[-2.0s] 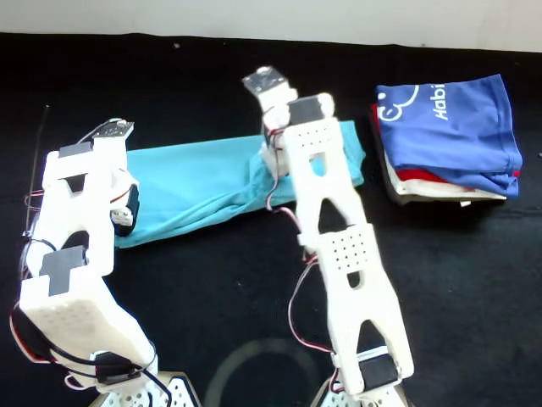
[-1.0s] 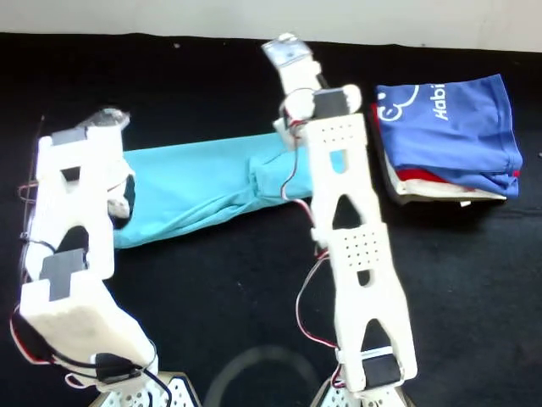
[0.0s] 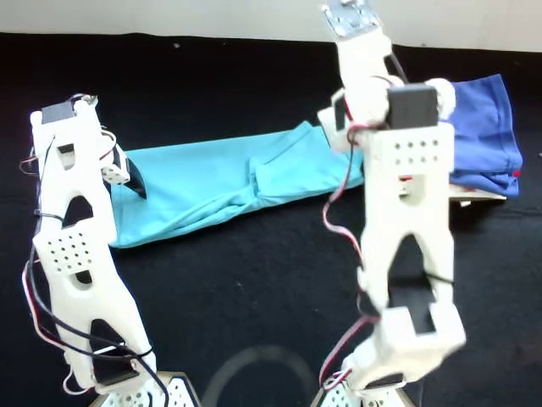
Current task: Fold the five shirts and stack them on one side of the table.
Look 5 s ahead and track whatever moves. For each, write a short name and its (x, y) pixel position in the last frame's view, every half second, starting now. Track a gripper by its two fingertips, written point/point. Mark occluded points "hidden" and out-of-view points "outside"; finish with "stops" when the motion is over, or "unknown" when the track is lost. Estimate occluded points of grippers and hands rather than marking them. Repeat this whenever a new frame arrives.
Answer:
turquoise shirt: (225, 179) (225, 179) (180, 192) (114, 210) (133, 206) (166, 190) (174, 183) (180, 185) stops
left gripper: (146, 198)/(102, 208) (147, 200)/(132, 202) (78, 213)/(69, 215) (5, 233)/(0, 237) (68, 191)/(59, 193) (167, 170)/(158, 171) (212, 165)/(201, 165) (216, 171)/(197, 170) (182, 180)/(172, 179) (224, 178)/(215, 176) (226, 184)/(216, 182)
right gripper: (349, 149)/(359, 147) (357, 188)/(368, 186) (357, 206)/(367, 203) (355, 249)/(365, 247) (345, 304)/(354, 301) (346, 312)/(355, 309) stops

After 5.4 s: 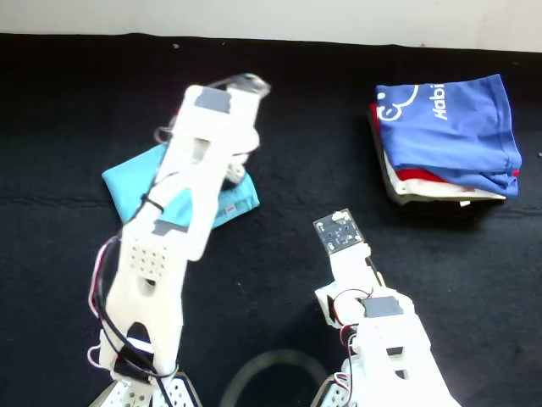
turquoise shirt: (180, 185) (180, 185) (180, 185) (180, 185) (180, 185) (180, 185) (180, 185) (181, 187) (228, 168) (305, 134) (376, 106)
left gripper: (227, 189)/(218, 187) (227, 174)/(217, 172) (201, 173)/(190, 172) (105, 229)/(95, 231) (86, 278)/(77, 281) (92, 293)/(84, 296) stops
right gripper: (346, 312)/(355, 309) (346, 312)/(355, 308) (347, 302)/(357, 299) (331, 248)/(347, 244) (271, 197)/(301, 188) (221, 179)/(260, 166) (219, 181)/(251, 170) (223, 183)/(240, 177) (264, 166)/(273, 163) (328, 140)/(338, 137) (390, 118)/(401, 116)

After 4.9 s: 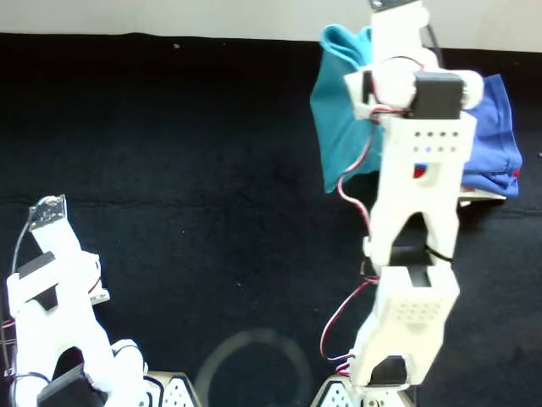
turquoise shirt: (366, 107) (417, 102) (416, 100) (429, 96) (439, 102) (445, 113) (454, 115) (460, 110) (471, 120) (466, 122) (462, 125)
right gripper: (379, 119)/(390, 116) (434, 117)/(445, 115) (433, 114)/(443, 113) (451, 110)/(461, 108) (468, 113)/(478, 111) (480, 123)/(490, 121) (492, 119)/(501, 118) (496, 101)/(506, 101) (518, 118)/(528, 120) (509, 113)/(523, 119) (499, 108)/(519, 118)

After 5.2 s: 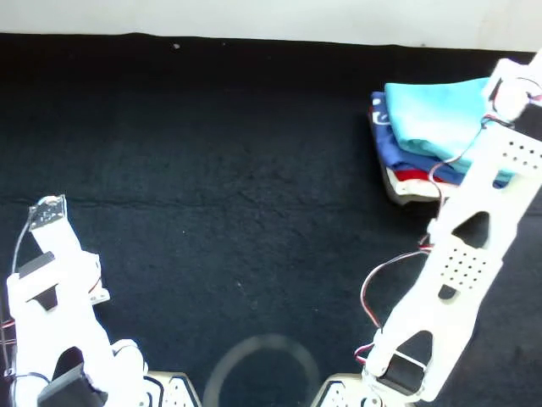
turquoise shirt: (460, 126) (460, 126) (449, 137) stops
left gripper: (92, 294)/(84, 297) (92, 294)/(84, 297) (92, 294)/(84, 297) (92, 294)/(84, 297) (92, 294)/(84, 297) (92, 294)/(84, 296) (81, 279)/(72, 282) (78, 258)/(69, 260) (107, 277)/(97, 277) (127, 314)/(117, 312) (137, 329)/(129, 327)
right gripper: (495, 106)/(517, 118) (432, 125)/(445, 127) (397, 172)/(408, 173) (430, 129)/(441, 130) (454, 134)/(464, 135) (477, 129)/(486, 130) (483, 108)/(493, 111) (448, 152)/(459, 155) (396, 224)/(409, 226) (364, 251)/(375, 252) (354, 269)/(364, 269)

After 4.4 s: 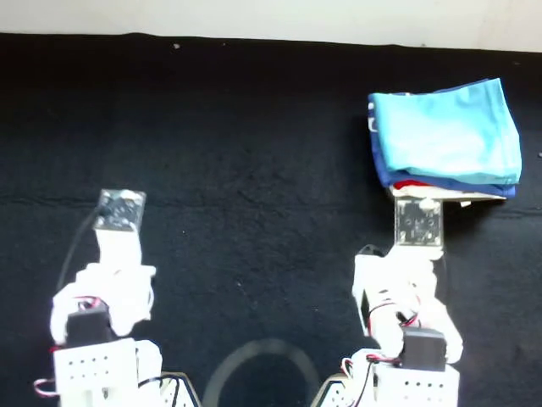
left gripper: (124, 311)/(115, 309) (135, 326)/(126, 324) (137, 330)/(129, 329) (145, 329)/(137, 330) stops
right gripper: (366, 248)/(378, 248) (356, 265)/(366, 265) (356, 259)/(366, 261) (361, 304)/(371, 305) (362, 315)/(372, 317) stops

